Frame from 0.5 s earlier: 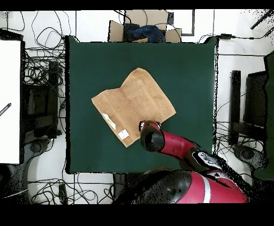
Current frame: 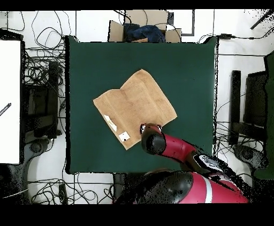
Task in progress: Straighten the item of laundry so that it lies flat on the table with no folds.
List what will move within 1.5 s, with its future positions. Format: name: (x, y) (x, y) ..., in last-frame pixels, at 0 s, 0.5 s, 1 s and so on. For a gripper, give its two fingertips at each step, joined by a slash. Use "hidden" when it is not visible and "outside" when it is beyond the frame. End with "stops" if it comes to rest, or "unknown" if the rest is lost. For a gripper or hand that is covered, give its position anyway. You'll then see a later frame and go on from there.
tan towel: (135, 110) (137, 114) (138, 116) (138, 116)
gripper: (146, 125)/(153, 125) (147, 134)/(155, 134) (148, 138)/(155, 138) (150, 137)/(157, 137)

